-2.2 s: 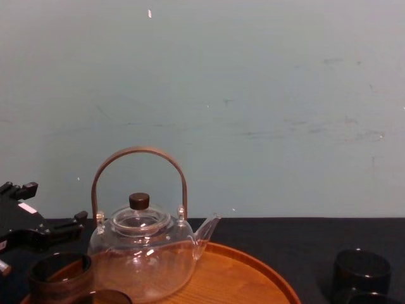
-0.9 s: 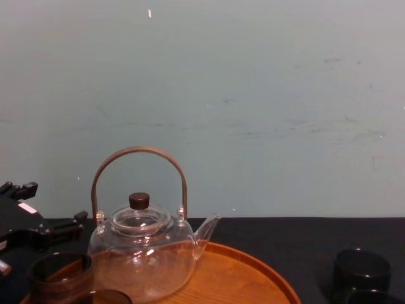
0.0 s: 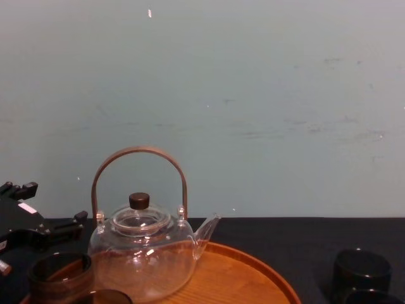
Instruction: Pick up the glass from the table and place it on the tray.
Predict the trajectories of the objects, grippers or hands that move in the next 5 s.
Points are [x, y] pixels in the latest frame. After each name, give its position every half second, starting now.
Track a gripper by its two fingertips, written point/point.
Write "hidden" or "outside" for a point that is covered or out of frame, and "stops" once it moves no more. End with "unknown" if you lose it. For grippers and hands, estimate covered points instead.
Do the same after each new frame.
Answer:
dark tinted glass: [372, 298] [351, 292] [290, 289] [240, 290] [224, 292] [214, 295] [207, 300] stops
right gripper: outside [320, 303]/[356, 293] [256, 303]/[295, 287] [207, 303]/[248, 288] [191, 303]/[233, 293] [183, 303]/[224, 299] [175, 303]/[222, 298] [180, 303]/[231, 266] [242, 275]/[289, 233] [332, 266]/[378, 232] [390, 276]/[404, 246]

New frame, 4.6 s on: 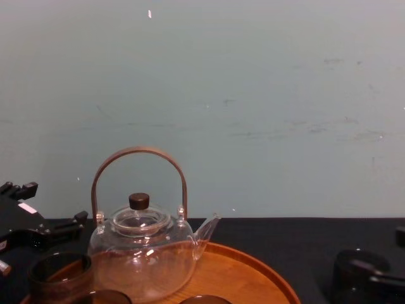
dark tinted glass: [361, 279] [361, 279] [361, 279] [358, 279] [353, 279] [351, 279] [351, 279] [351, 279] [351, 279] [349, 277] [340, 260]
right gripper: [352, 267]/[399, 236] [399, 279]/[404, 248] [382, 277]/[404, 251] [356, 283]/[393, 259] [335, 286]/[376, 262] [326, 279]/[367, 255] [323, 274]/[364, 251] [324, 273]/[364, 251] [325, 273]/[363, 251] [324, 270]/[362, 248] [315, 251]/[353, 228]

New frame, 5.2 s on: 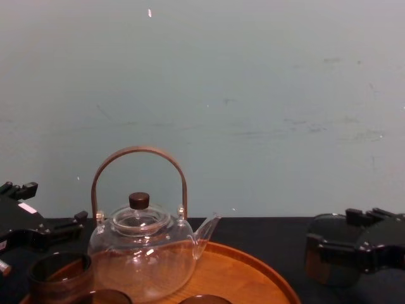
dark tinted glass: [334, 250] [303, 249] [279, 254] [260, 262] [255, 266] [253, 270] [252, 273] [252, 276] stops
right gripper: [309, 240]/[349, 215] [278, 239]/[318, 212] [254, 245]/[292, 216] [235, 254]/[272, 224] [230, 258]/[267, 228] [228, 262]/[264, 232] [226, 264]/[263, 234] [225, 265]/[264, 233] [226, 255]/[266, 222] [273, 205]/[315, 175] [359, 215]/[402, 189]

